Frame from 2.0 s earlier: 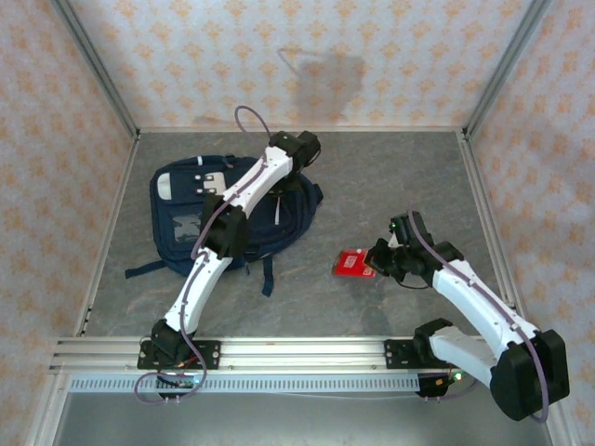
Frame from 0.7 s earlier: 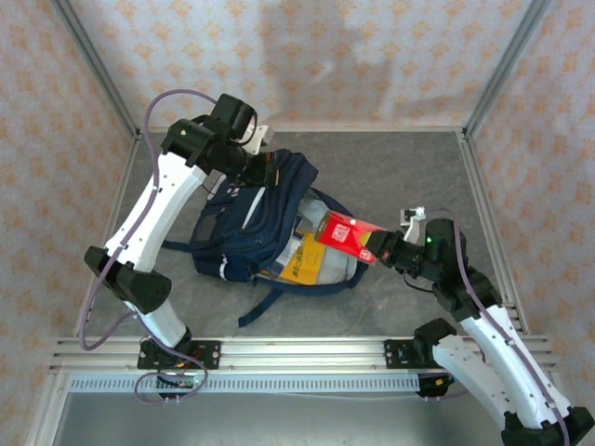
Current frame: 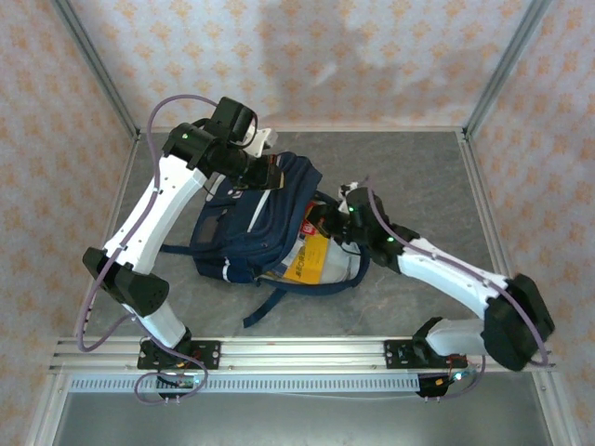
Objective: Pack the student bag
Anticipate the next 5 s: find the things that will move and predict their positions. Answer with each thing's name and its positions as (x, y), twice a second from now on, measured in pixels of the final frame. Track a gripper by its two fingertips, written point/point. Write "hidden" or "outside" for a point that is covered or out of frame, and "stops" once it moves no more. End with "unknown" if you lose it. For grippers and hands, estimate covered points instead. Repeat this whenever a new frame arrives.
navy backpack: (273, 227) (274, 224) (271, 221) (270, 222) (270, 224) (270, 226) (268, 226) (261, 220) stops
robot's left gripper: (280, 184)/(280, 184) (281, 181)/(282, 181) (278, 174)/(278, 174) (280, 176)/(281, 175) (295, 183)/(310, 181) (243, 218)/(259, 214) (238, 243)/(253, 239) (231, 254)/(245, 249) (226, 250)/(240, 243) stops
robot's right gripper: (307, 215)/(307, 216) (265, 193)/(271, 202) (285, 191)/(301, 205) (337, 215)/(354, 225) (354, 264)/(369, 267) (338, 270)/(348, 271) (331, 246)/(339, 248) (309, 241)/(322, 240) (279, 272)/(293, 268) (277, 280)/(290, 278) (275, 281)/(285, 279)

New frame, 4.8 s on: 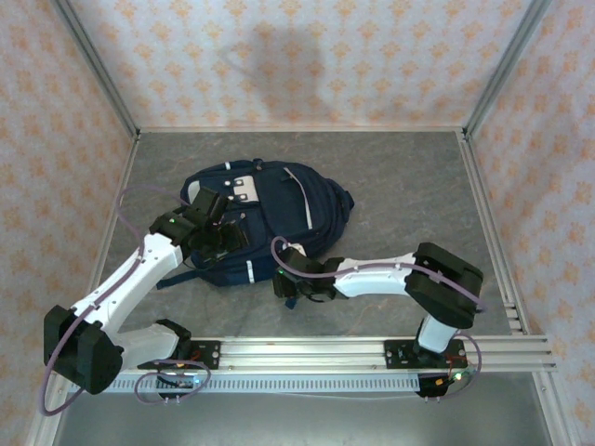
navy backpack: (261, 220) (261, 220) (261, 220) (261, 220) (261, 220) (270, 215) (285, 204) (284, 203) (284, 203) (287, 200) (288, 198)
robot's left gripper: (226, 250)/(241, 243) (224, 250)/(239, 244) (221, 255)/(236, 248) (217, 260)/(232, 254) (215, 260)/(230, 254) (217, 245)/(232, 243) (231, 216)/(246, 213) (240, 265)/(254, 250) (251, 261)/(263, 247) (251, 253)/(265, 241) (246, 246)/(261, 236)
robot's right gripper: (278, 284)/(290, 282) (276, 283)/(285, 281) (282, 281)/(282, 281) (301, 273)/(301, 273) (320, 265)/(320, 264) (317, 267)/(317, 267) (302, 272)/(302, 272) (293, 268)/(293, 268) (293, 269)/(293, 269) (307, 270)/(307, 270) (316, 267)/(316, 267)

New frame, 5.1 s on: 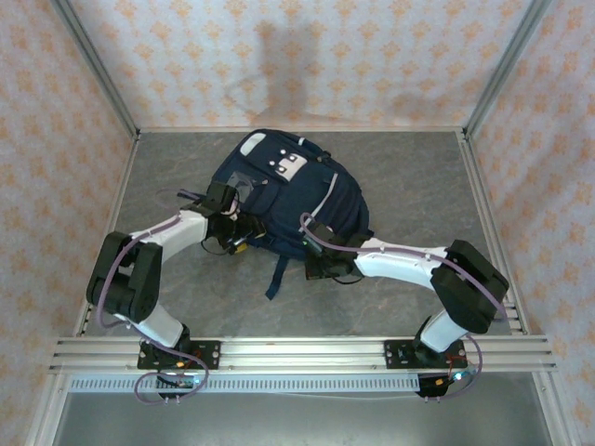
robot's left gripper: (245, 244)/(260, 233) (236, 236)/(251, 223) (258, 247)/(270, 233) (269, 240)/(273, 236) (264, 240)/(266, 238) (243, 234)/(245, 233) (243, 244)/(256, 232) (263, 253)/(274, 241) (269, 250)/(276, 243) (269, 246)/(272, 244) (258, 247)/(260, 245)
robot's right gripper: (314, 268)/(314, 268) (291, 264)/(291, 264) (286, 263)/(287, 263) (288, 263)/(288, 263) (304, 262)/(304, 262) (300, 263)/(300, 263) (289, 264)/(289, 264) (288, 262)/(288, 262) (288, 262)/(288, 262) (301, 261)/(301, 261) (314, 258)/(314, 258)

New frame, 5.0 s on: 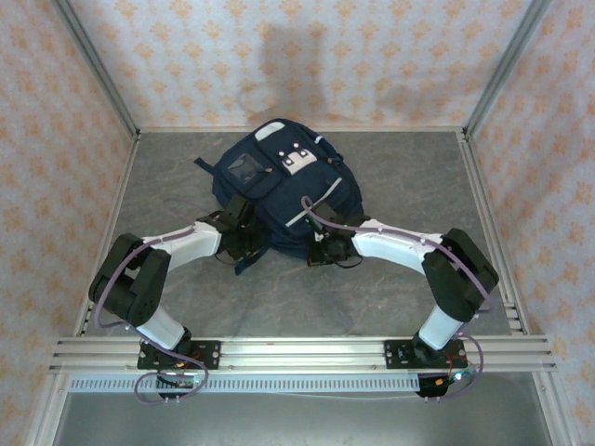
navy backpack: (287, 189) (288, 188) (288, 188) (289, 187) (289, 185) (288, 185) (283, 182) (275, 177) stops
robot's left gripper: (257, 248)/(259, 246) (242, 251)/(253, 244) (271, 253)/(283, 239) (284, 248)/(289, 242) (286, 244)/(286, 244) (282, 242)/(282, 242) (278, 240)/(278, 240) (246, 227)/(246, 227) (249, 248)/(259, 237) (256, 240)/(263, 230) (261, 232)/(268, 222)
robot's right gripper: (314, 258)/(314, 258) (307, 261)/(307, 261) (303, 263)/(303, 263) (303, 262)/(303, 262) (307, 260)/(307, 260) (319, 253)/(319, 253) (333, 244)/(334, 244) (296, 244)/(296, 244) (290, 243)/(290, 243) stops

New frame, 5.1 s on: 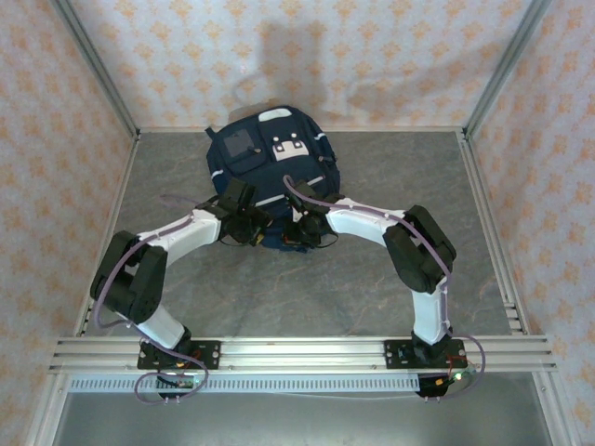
navy backpack: (273, 176) (274, 174) (273, 180) (271, 196) (268, 206) (268, 209) (267, 211) (263, 210) (259, 206) stops
robot's left gripper: (261, 234)/(268, 223) (267, 228)/(267, 228) (263, 233)/(263, 233) (251, 252)/(251, 252) (247, 261)/(247, 261) (242, 264)/(242, 264) (241, 264)/(241, 264) (220, 259)/(229, 255) (224, 268)/(237, 253) (234, 261)/(239, 255) (235, 254)/(235, 253)
robot's right gripper: (288, 243)/(288, 243) (288, 241)/(288, 241) (289, 249)/(289, 249) (297, 261)/(297, 261) (307, 270)/(307, 270) (305, 269)/(305, 269) (315, 266)/(315, 266) (286, 274)/(286, 274) (261, 268)/(261, 268) (261, 268)/(261, 268) (270, 264)/(270, 264)

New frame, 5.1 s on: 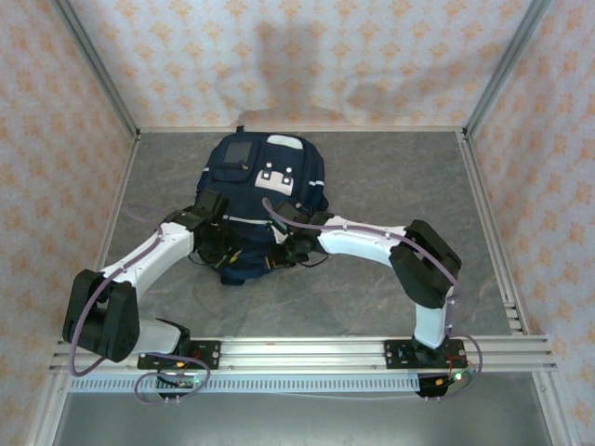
navy backpack: (258, 204) (258, 203) (253, 202) (252, 202) (251, 202) (250, 201) (249, 199) (255, 200) (266, 203) (278, 208) (287, 214)
robot's left gripper: (235, 254)/(235, 254) (228, 251)/(229, 251) (219, 251)/(231, 238) (237, 260)/(248, 246) (246, 263)/(258, 247) (243, 257)/(247, 253) (238, 255)/(238, 255) (255, 252)/(255, 252) (287, 249)/(287, 249) (316, 253)/(316, 253) (320, 266)/(335, 262)
robot's right gripper: (273, 264)/(273, 264) (301, 251)/(301, 251) (281, 254)/(281, 254) (277, 254)/(277, 254) (275, 254)/(276, 254) (275, 253)/(275, 253) (290, 247)/(290, 247) (305, 233)/(307, 233) (332, 208)/(347, 211) (364, 211)/(381, 216) (367, 208)/(394, 216)

